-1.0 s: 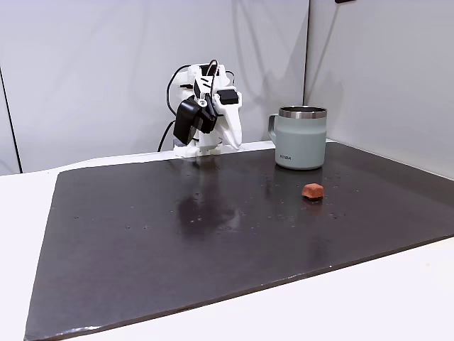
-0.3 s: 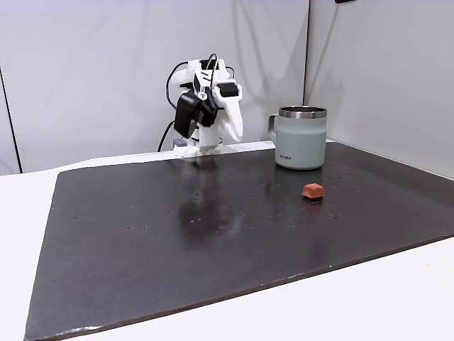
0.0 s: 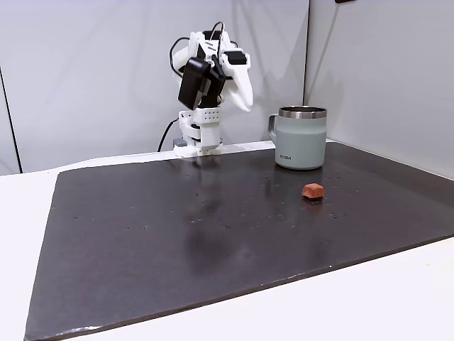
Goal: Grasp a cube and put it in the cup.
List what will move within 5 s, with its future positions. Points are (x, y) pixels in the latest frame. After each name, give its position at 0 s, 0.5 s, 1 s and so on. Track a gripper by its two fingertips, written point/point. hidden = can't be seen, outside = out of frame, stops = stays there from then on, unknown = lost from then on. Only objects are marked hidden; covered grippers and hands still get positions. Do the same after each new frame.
small red-orange cube: (313, 191) (313, 191) (313, 191) (313, 191) (313, 191) (313, 191) (313, 191) (313, 191) (312, 191) (312, 183) (314, 140)
white robot gripper: (249, 110)/(246, 109) (271, 105)/(268, 104) (290, 124)/(287, 123) (306, 134)/(304, 133) (315, 143)/(311, 142) (319, 156)/(311, 155) (321, 176)/(309, 171) (323, 196)/(307, 188) (318, 199)/(308, 192) (316, 191)/(307, 184) (319, 144)/(309, 141)

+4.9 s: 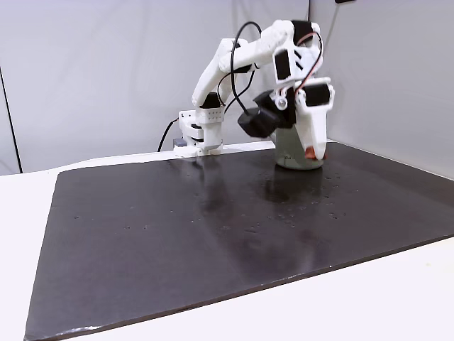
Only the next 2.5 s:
small red-orange cube: (316, 153) (309, 87) (305, 88) (301, 90) hidden hidden
white robot gripper: (320, 158)/(311, 153) (313, 87)/(303, 92) (311, 90)/(299, 93) (309, 92)/(295, 94) (314, 91)/(293, 94) (315, 89)/(291, 94)

